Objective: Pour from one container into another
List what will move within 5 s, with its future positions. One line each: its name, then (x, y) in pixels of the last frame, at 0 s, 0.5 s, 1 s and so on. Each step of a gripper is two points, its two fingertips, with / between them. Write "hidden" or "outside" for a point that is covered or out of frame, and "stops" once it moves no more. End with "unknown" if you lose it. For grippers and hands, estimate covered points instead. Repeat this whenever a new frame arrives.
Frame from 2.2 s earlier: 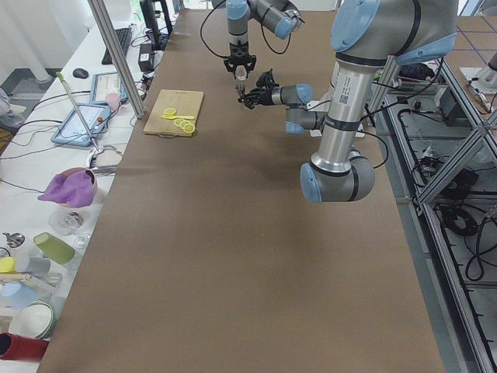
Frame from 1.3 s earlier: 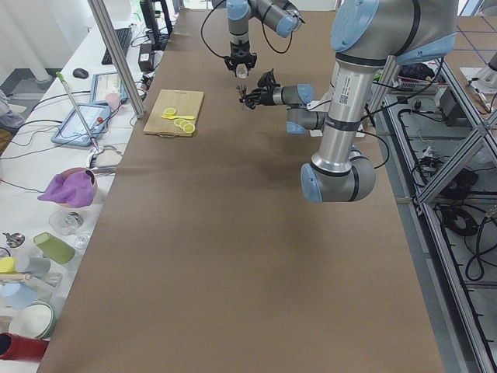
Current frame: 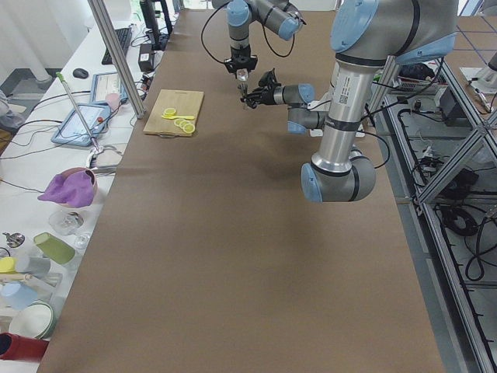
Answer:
small clear glass: (242, 75) (240, 72) (239, 69) (239, 62) (243, 53) (246, 50) (250, 48) (248, 48) (248, 52) (248, 55) (248, 56)
steel jigger: (244, 96) (244, 96) (244, 96) (244, 96) (244, 99) (243, 108) (242, 117) (243, 132) (242, 141) (240, 150) (234, 156)
robot's left gripper: (241, 100)/(243, 98) (241, 100)/(243, 98) (241, 100)/(243, 97) (241, 100)/(243, 97) (241, 103)/(243, 100) (241, 111)/(243, 108) (239, 121)/(240, 119) (239, 137)/(241, 134) (239, 147)/(240, 144) (236, 157)/(237, 153) (231, 160)/(232, 157)
robot's right gripper: (247, 79)/(237, 81) (247, 80)/(237, 82) (243, 79)/(233, 81) (243, 71)/(233, 72) (246, 62)/(237, 61) (250, 60)/(241, 59) (254, 58)/(245, 57) (252, 58)/(244, 57) (252, 63)/(244, 61) (251, 66)/(244, 65) (251, 67)/(243, 66)

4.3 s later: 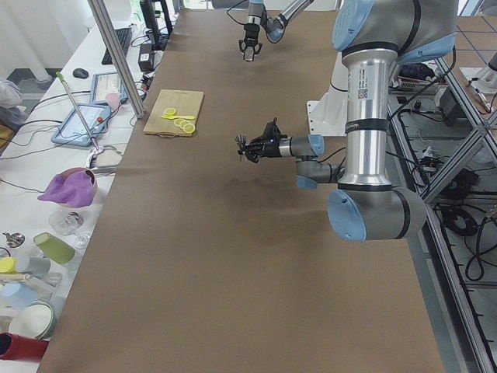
steel jigger: (241, 148) (236, 154) (231, 160) (227, 166) (225, 173) (224, 176) stops
robot's left gripper: (238, 153)/(239, 149) (233, 159)/(234, 156) (227, 164)/(228, 161) (223, 173)/(224, 169) (221, 178)/(222, 175) stops

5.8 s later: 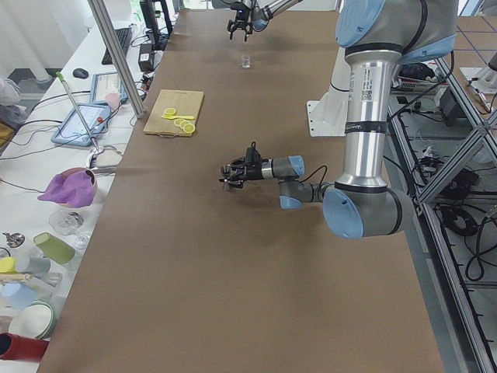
robot's left gripper: (219, 180)/(221, 170) (221, 183)/(223, 171) (223, 182)/(226, 167) (229, 178)/(233, 162) (237, 175)/(242, 159) (241, 175)/(246, 159) (232, 186)/(236, 170) (228, 199)/(231, 182) (222, 210)/(222, 191) (219, 224)/(218, 203) (221, 247)/(222, 224)
robot's right gripper: (244, 45)/(231, 43) (232, 34)/(222, 31) (223, 26)/(218, 21) (224, 16)/(225, 11) (233, 8)/(237, 1) (242, 6)/outside (241, 7)/(245, 0) (238, 6)/outside (239, 6)/(243, 0) (240, 7)/(244, 1) (242, 8)/(246, 2)

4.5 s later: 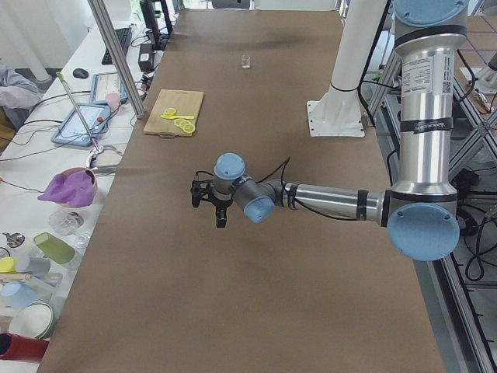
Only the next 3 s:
robot's left gripper: (219, 223)/(218, 202) (221, 246)/(222, 223) (224, 269)/(232, 244) (226, 277)/(234, 252) (226, 281)/(233, 254) stops

